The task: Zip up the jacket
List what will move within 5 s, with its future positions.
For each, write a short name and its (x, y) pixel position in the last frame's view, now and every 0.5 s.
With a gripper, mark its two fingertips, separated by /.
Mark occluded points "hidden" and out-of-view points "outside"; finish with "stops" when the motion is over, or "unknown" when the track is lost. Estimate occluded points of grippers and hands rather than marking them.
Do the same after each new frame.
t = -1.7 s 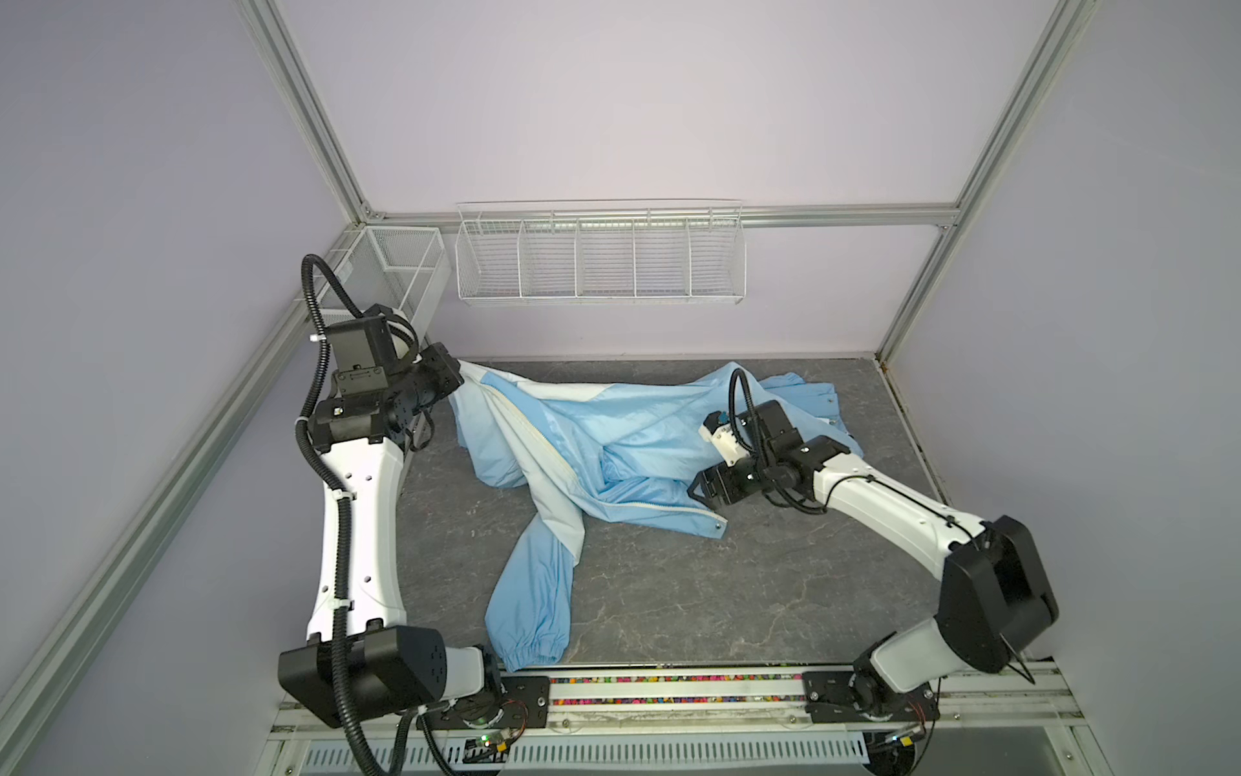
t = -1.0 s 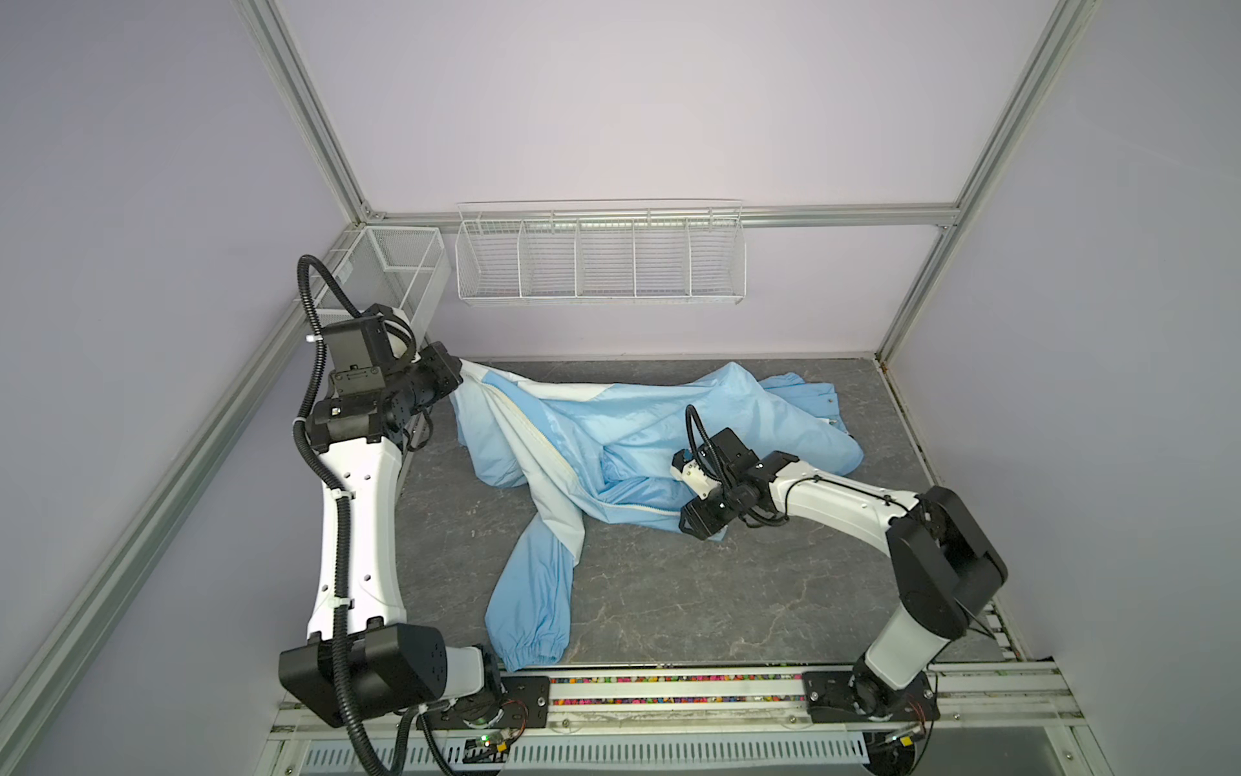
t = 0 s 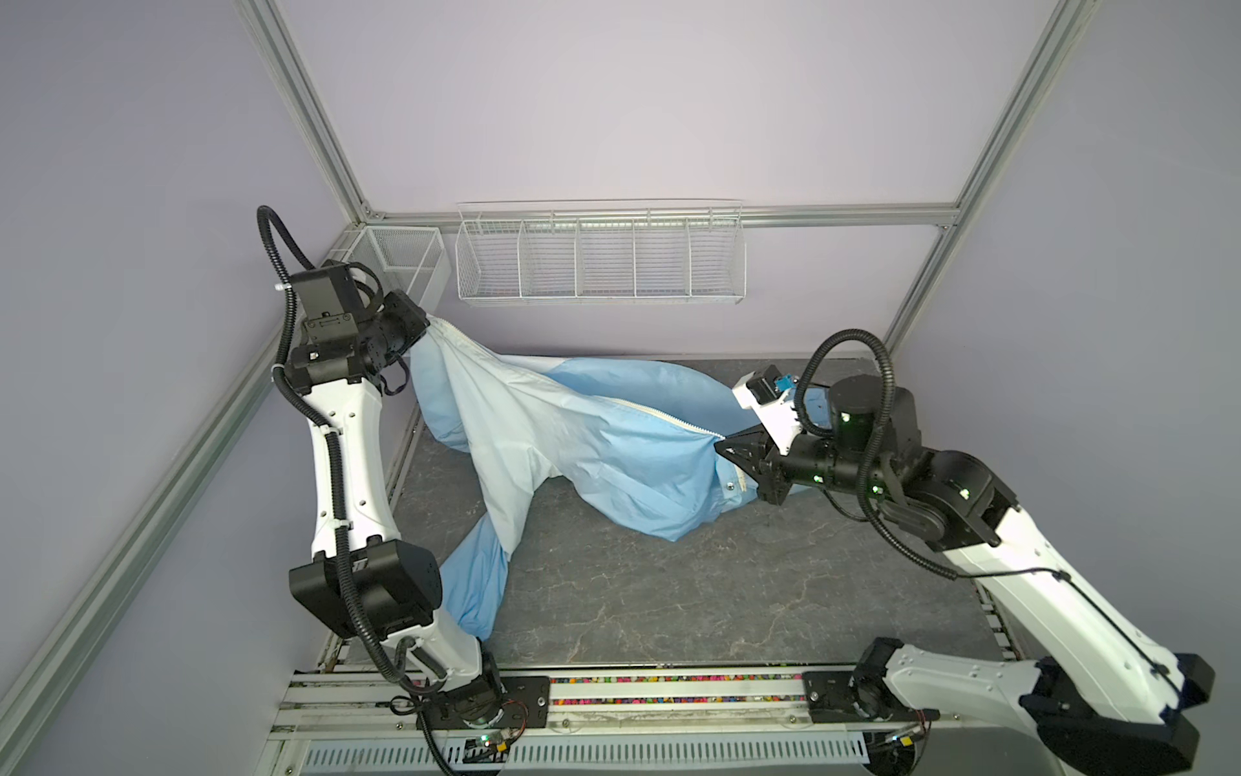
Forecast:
light blue jacket: (576, 454) (597, 460) (613, 465) (617, 469) (614, 471) (611, 473) (589, 469) (582, 469) (582, 469) (577, 469) (571, 469)
left gripper: (429, 318)/(429, 326) (458, 329)/(456, 337) (488, 322)/(502, 344) (507, 351)/(527, 378) (521, 417)/(530, 439) (535, 483)/(533, 501) (525, 436)/(522, 450) (516, 429)/(518, 442) (624, 471)/(623, 484) (625, 484)/(623, 497) (599, 490)/(597, 502)
right gripper: (714, 444)/(717, 450) (732, 425)/(734, 432) (754, 410)/(755, 430) (757, 412)/(758, 439) (747, 426)/(748, 453) (737, 440)/(739, 468) (681, 479)/(685, 506) (725, 423)/(727, 450) (779, 428)/(769, 450) (780, 420)/(773, 436) (768, 409)/(767, 419)

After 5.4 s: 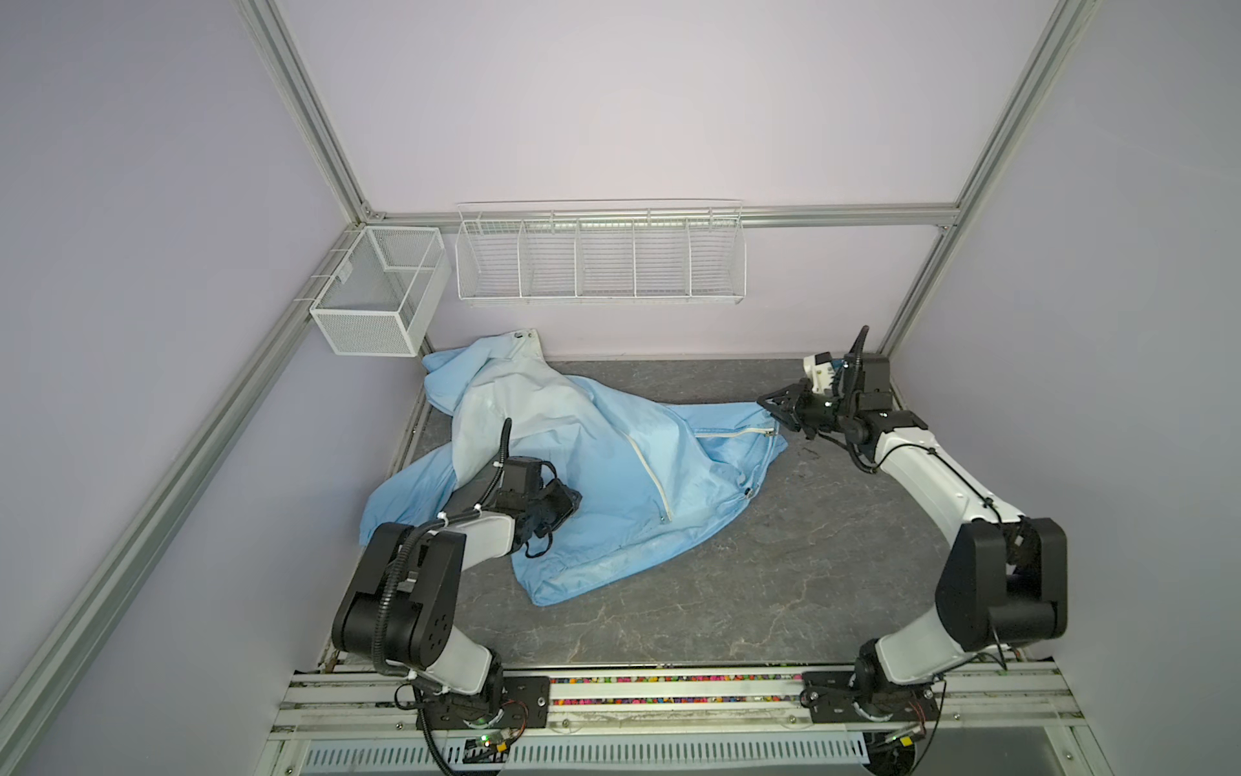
light blue jacket: (566, 469) (543, 479) (543, 483) (541, 485) (538, 488) (537, 490) (537, 491) (537, 489) (534, 490) (530, 490) (524, 493)
left gripper: (578, 495)/(576, 506) (539, 502)/(541, 514) (584, 448)/(587, 462) (632, 429)/(636, 442) (606, 462)/(607, 474) (591, 477)/(591, 488) (591, 437)/(594, 450) (629, 424)/(631, 434) (618, 430)/(619, 439) (593, 439)/(592, 447) (570, 446)/(568, 454)
right gripper: (758, 400)/(762, 405) (688, 448)/(692, 454) (694, 504)/(698, 510) (702, 514)/(706, 520) (703, 513)/(707, 519) (707, 487)/(709, 493) (702, 487)/(703, 494) (698, 506)/(700, 512) (702, 498)/(704, 504) (707, 483)/(709, 488) (710, 473)/(712, 479)

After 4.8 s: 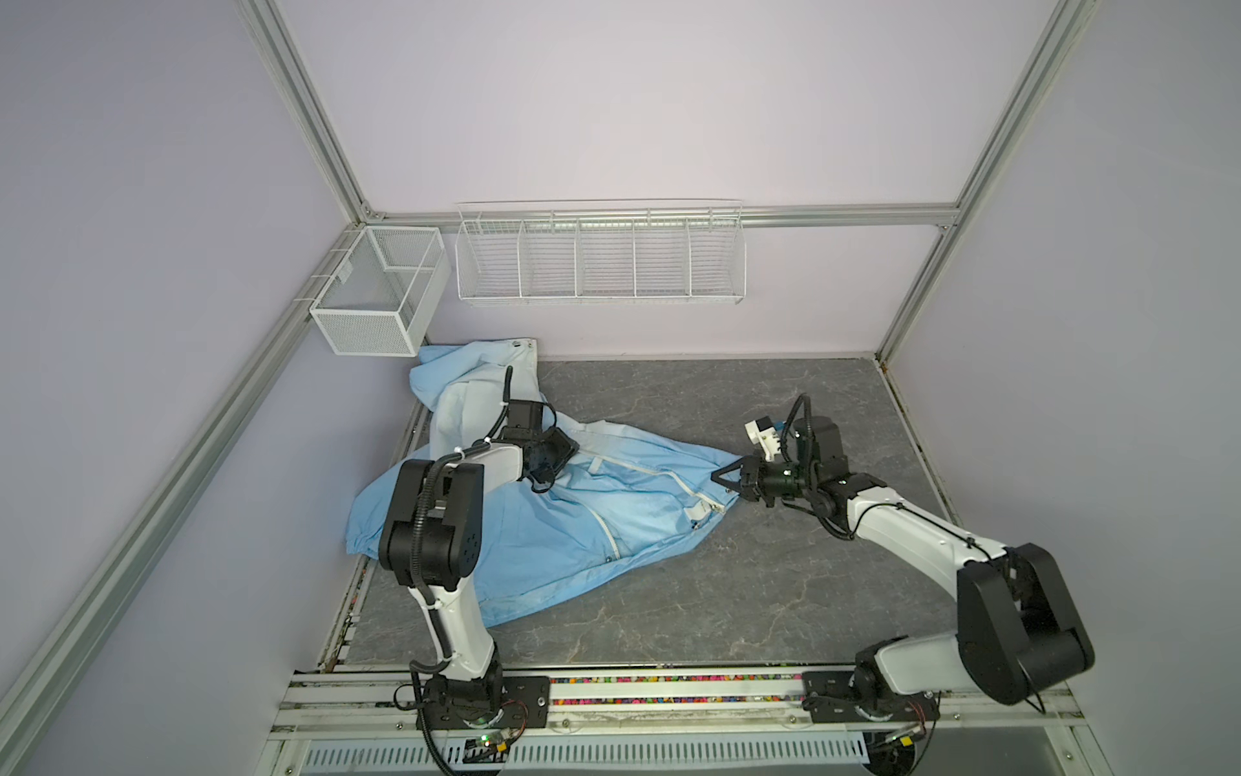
left gripper: (578, 444)/(576, 452) (578, 444)/(576, 452) (596, 439)/(595, 447) (609, 427)/(607, 435) (616, 405)/(614, 412) (616, 366)/(614, 373) (582, 392)/(576, 398) (551, 445)/(545, 451) (560, 431)/(547, 447) (567, 517)/(561, 535) (569, 531)/(565, 545)
right gripper: (710, 473)/(712, 479) (707, 470)/(709, 476) (707, 464)/(709, 470) (709, 458)/(711, 464) (712, 455)/(714, 461) (707, 464)/(709, 469) (679, 494)/(681, 500) (668, 534)/(670, 540) (671, 539)/(673, 544) (666, 509)/(668, 515) (679, 512)/(681, 518)

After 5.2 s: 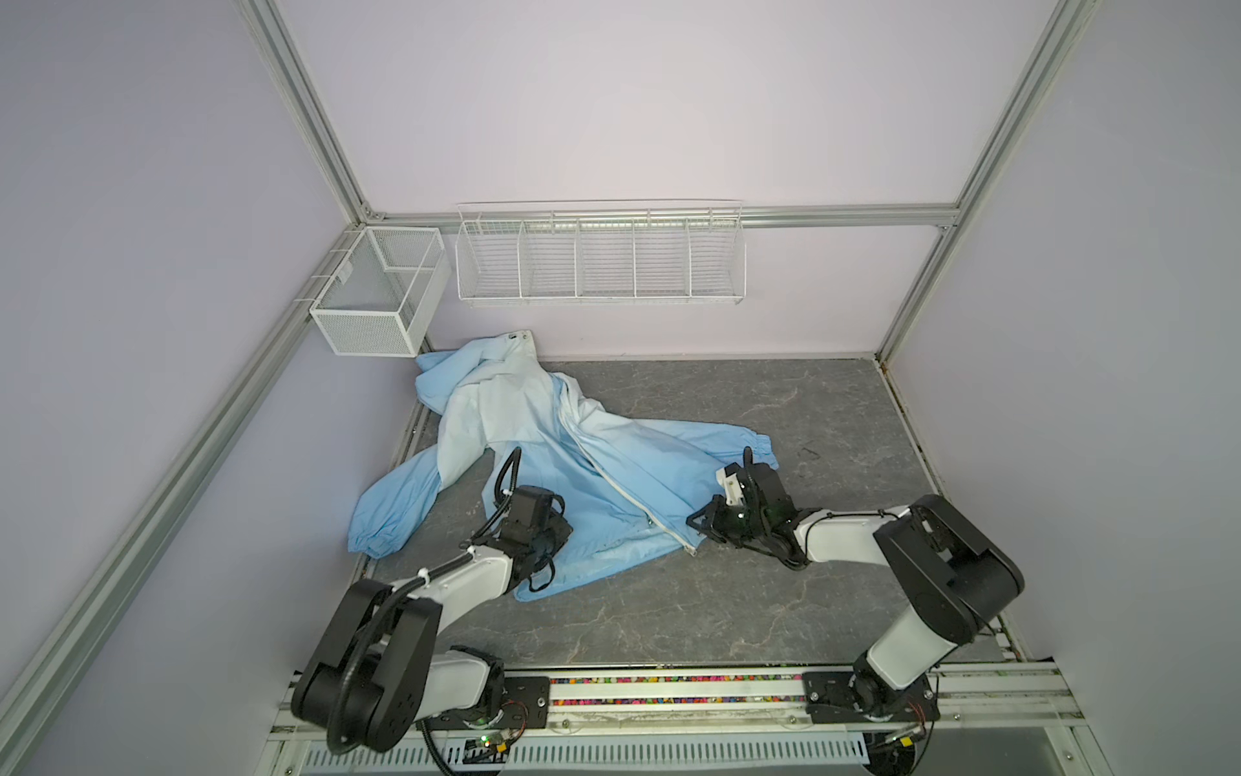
left gripper: (570, 526)/(566, 537) (582, 471)/(578, 483) (562, 497)/(558, 508) (577, 510)/(576, 529) (628, 513)/(624, 533) (654, 510)/(648, 528) (643, 508)/(640, 524) (625, 507)/(622, 525) (606, 506)/(604, 526) (596, 515)/(594, 536) (592, 519)/(590, 539)
right gripper: (686, 518)/(688, 524) (700, 520)/(702, 526) (681, 504)/(685, 510) (694, 499)/(705, 513) (710, 497)/(722, 515) (721, 498)/(734, 519) (717, 498)/(730, 519) (682, 495)/(690, 509) (648, 491)/(650, 499) (619, 493)/(626, 505) (598, 500)/(611, 516)

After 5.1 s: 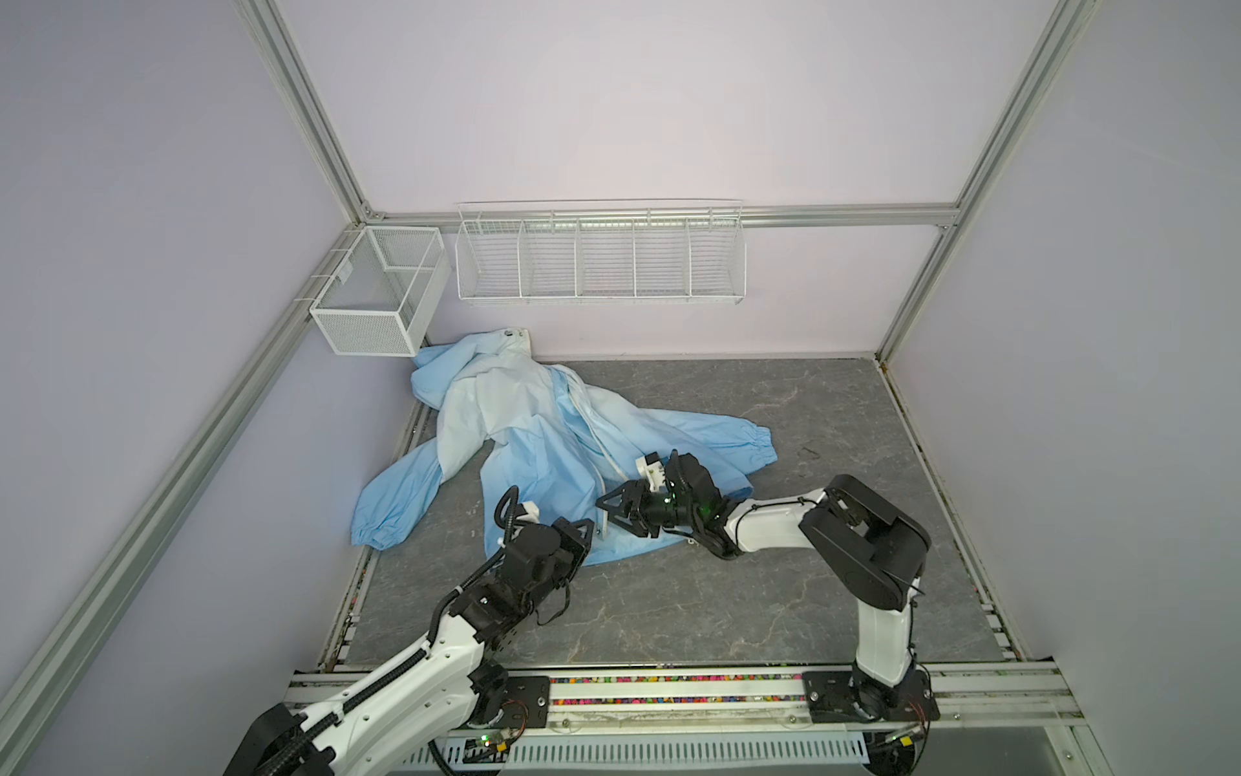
left gripper: (591, 520)/(589, 539) (591, 518)/(591, 529) (595, 512)/(595, 520) (601, 502)/(601, 510) (608, 499)/(608, 506) (612, 514)/(612, 521) (615, 512)/(615, 519) (618, 508)/(618, 514) stops
right gripper: (595, 501)/(609, 518) (597, 501)/(604, 509) (600, 501)/(605, 508) (606, 497)/(610, 504) (613, 495)/(617, 502) (621, 502)/(627, 510) stops

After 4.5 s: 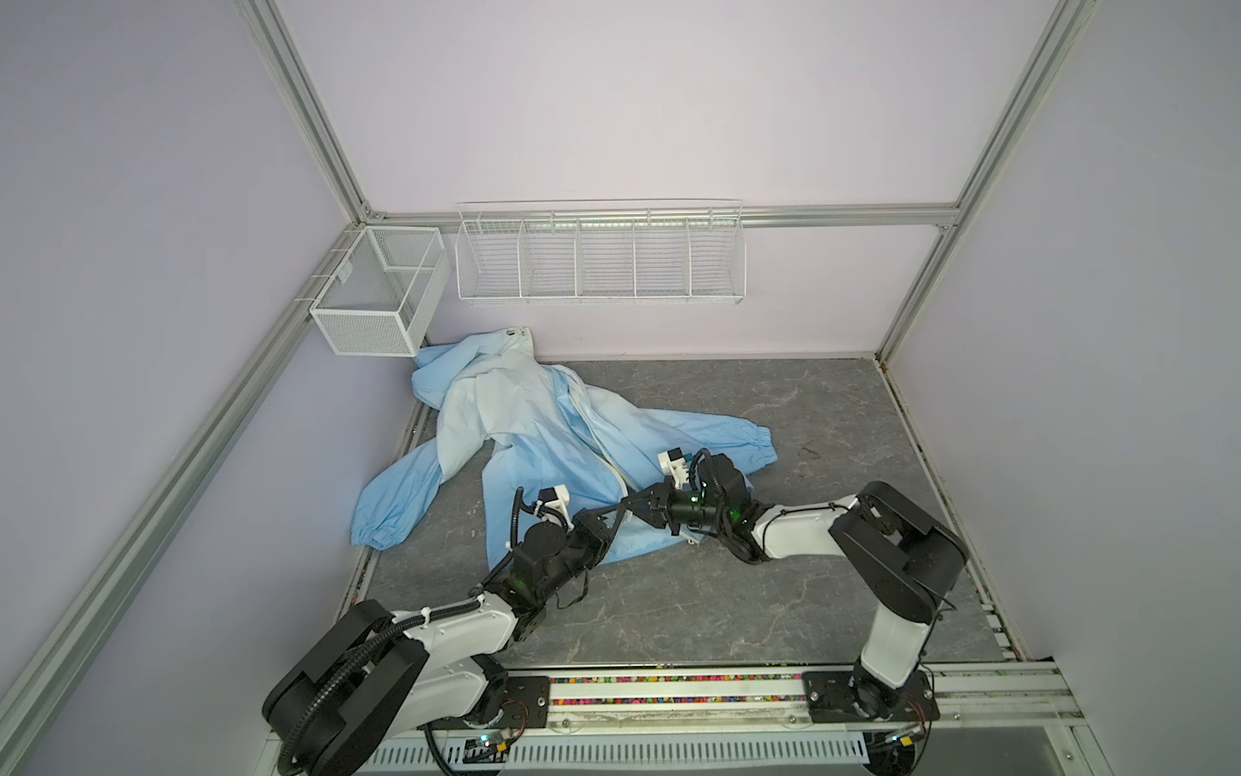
left gripper: (624, 504)/(624, 510) (627, 504)/(627, 510) (633, 504)/(633, 511) (639, 504)/(639, 512) (640, 505)/(640, 512) (637, 507)/(637, 513) (642, 510)/(642, 516) (642, 510)/(642, 516) (634, 516)/(634, 522) (622, 499)/(624, 504) (599, 514)/(599, 522)
right gripper: (620, 501)/(624, 506) (623, 499)/(627, 505) (628, 496)/(631, 502) (629, 496)/(632, 501) (629, 498)/(633, 504) (631, 501)/(635, 506) (634, 501)/(638, 506) (636, 499)/(640, 504) (677, 501)/(681, 508) (719, 506)/(735, 530) (694, 532)/(708, 543)

